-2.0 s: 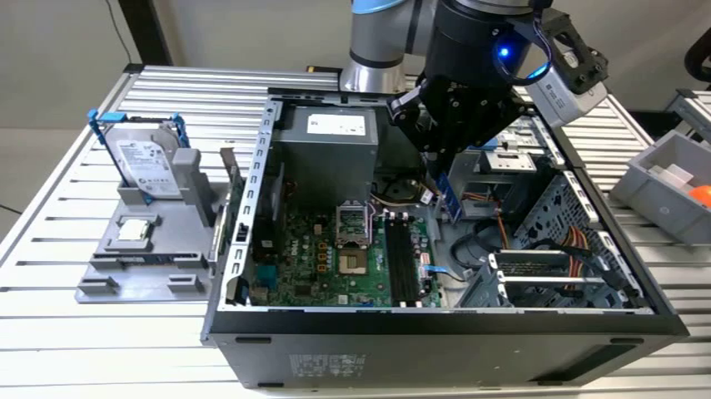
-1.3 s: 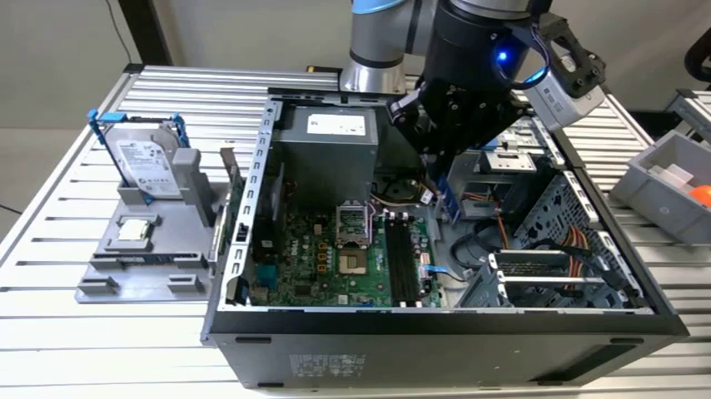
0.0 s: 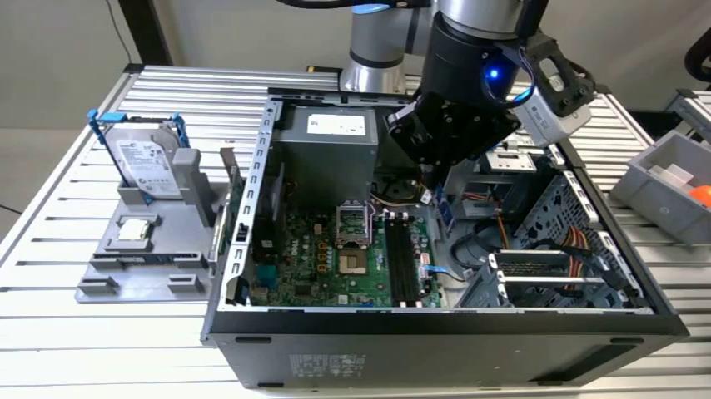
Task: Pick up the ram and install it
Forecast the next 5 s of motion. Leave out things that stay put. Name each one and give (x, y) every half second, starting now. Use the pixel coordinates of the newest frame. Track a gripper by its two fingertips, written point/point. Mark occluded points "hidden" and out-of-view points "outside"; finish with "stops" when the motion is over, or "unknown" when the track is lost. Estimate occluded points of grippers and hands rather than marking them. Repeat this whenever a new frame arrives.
blue RAM stick: (433, 186) (432, 190) (430, 193) (429, 198) (428, 202) (426, 206) (425, 211) (425, 211) (425, 212) stops
gripper: (432, 184)/(432, 184) (431, 187)/(431, 187) (431, 189)/(431, 189) (430, 192)/(430, 192) (427, 197)/(427, 197) (425, 202)/(425, 202) (424, 205)/(424, 205) stops

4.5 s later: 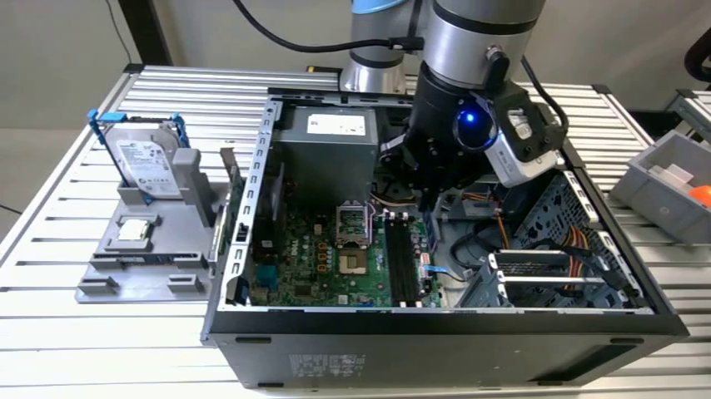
blue RAM stick: (425, 214) (425, 217) (425, 220) (424, 223) (424, 226) (423, 230) (422, 234) (421, 238) (420, 242) (419, 246) (418, 250)
gripper: (424, 208)/(424, 208) (424, 210)/(424, 210) (423, 213)/(423, 213) (422, 218)/(422, 218) (423, 222)/(423, 222) (424, 226)/(424, 226) (422, 230)/(422, 230) (421, 234)/(421, 234) (420, 238)/(420, 238) (418, 242)/(418, 242) (417, 246)/(417, 246)

